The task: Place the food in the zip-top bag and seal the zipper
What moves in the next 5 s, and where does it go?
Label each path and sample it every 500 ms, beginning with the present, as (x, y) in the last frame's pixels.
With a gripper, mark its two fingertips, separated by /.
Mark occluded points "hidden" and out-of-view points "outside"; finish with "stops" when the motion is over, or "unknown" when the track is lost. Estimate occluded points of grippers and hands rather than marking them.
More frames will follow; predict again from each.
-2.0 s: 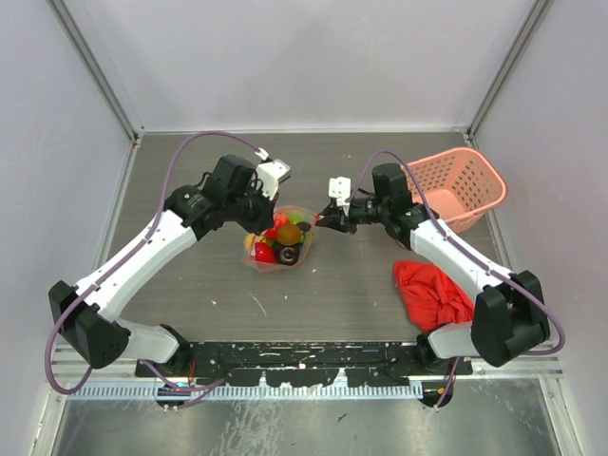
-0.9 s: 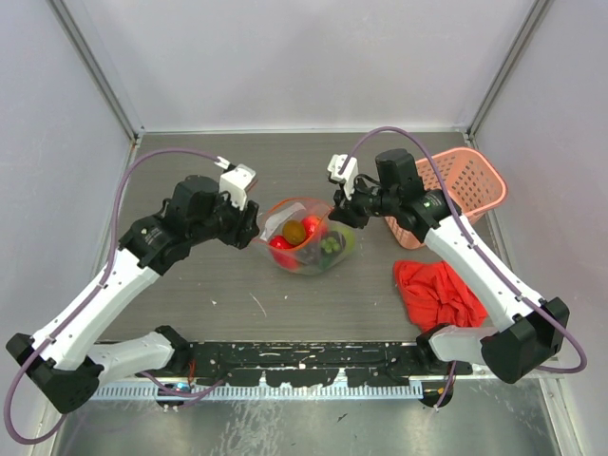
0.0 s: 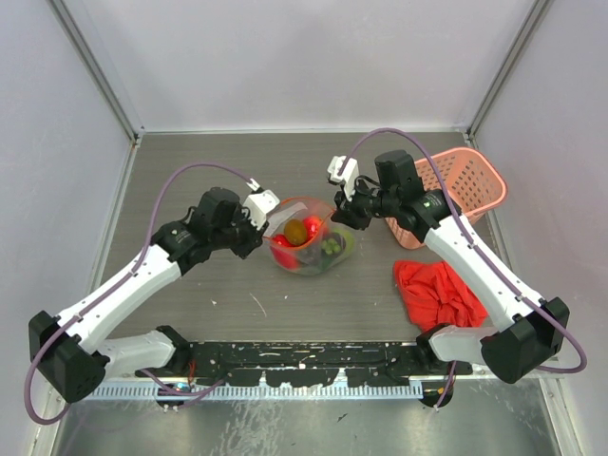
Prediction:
clear zip-top bag of fruit: (308, 237) (300, 246) (297, 251) (300, 248) (300, 248) (299, 250) (298, 251) (296, 253) (294, 255) stops
robot's left gripper: (258, 238)/(262, 242) (245, 228)/(245, 228) (241, 240)/(242, 241) (241, 227)/(255, 241) (282, 217)/(293, 241) (311, 217)/(318, 245) (320, 226)/(322, 236) (318, 237)/(318, 237) (310, 239)/(310, 240) stops
robot's right gripper: (331, 218)/(333, 215) (347, 223)/(349, 219) (340, 229)/(341, 226) (341, 228)/(343, 225) (341, 229)/(343, 225) (340, 229)/(342, 226) (339, 230)/(341, 227) (336, 235)/(339, 226) (332, 253)/(337, 234) (327, 250)/(330, 237) (327, 243)/(328, 239)

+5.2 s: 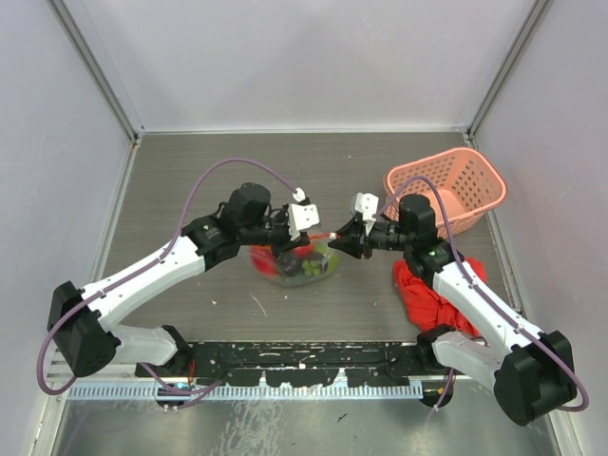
clear zip-top bag of fruit: (294, 258) (293, 258) (292, 259) (291, 259) (291, 259) (292, 259) (296, 257) (303, 254) (307, 249) (306, 237) (305, 223)
robot's left gripper: (310, 241)/(310, 242) (309, 241)/(310, 243) (315, 230)/(318, 247) (330, 235)/(331, 247) (334, 241)/(334, 243) (327, 241)/(327, 242) (303, 241)/(303, 242) (277, 243)/(277, 244) (255, 239)/(256, 239) (247, 227)/(248, 228) (249, 219)/(249, 219)
robot's right gripper: (328, 243)/(330, 236) (329, 242)/(329, 241) (329, 243)/(329, 243) (330, 246)/(330, 246) (330, 246)/(330, 246) (332, 245)/(332, 245) (336, 241)/(336, 240) (344, 233)/(344, 233) (353, 225)/(353, 225) (349, 210)/(350, 210) (348, 204)/(348, 204)

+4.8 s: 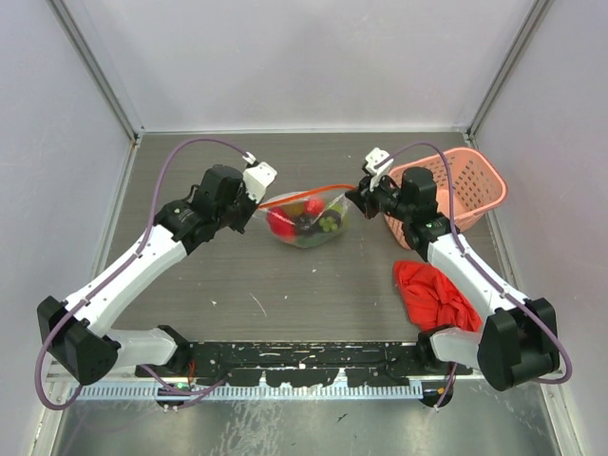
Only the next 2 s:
clear zip-top bag of fruit: (306, 217) (304, 236) (309, 249) (313, 269) (313, 275)
robot's left gripper: (248, 211)/(249, 212) (247, 252)/(249, 253) (208, 237)/(239, 251) (152, 221)/(193, 223) (145, 226)/(185, 224)
robot's right gripper: (348, 193)/(348, 193) (348, 240)/(352, 236) (360, 225)/(388, 210) (420, 209)/(459, 215) (451, 215)/(490, 231)

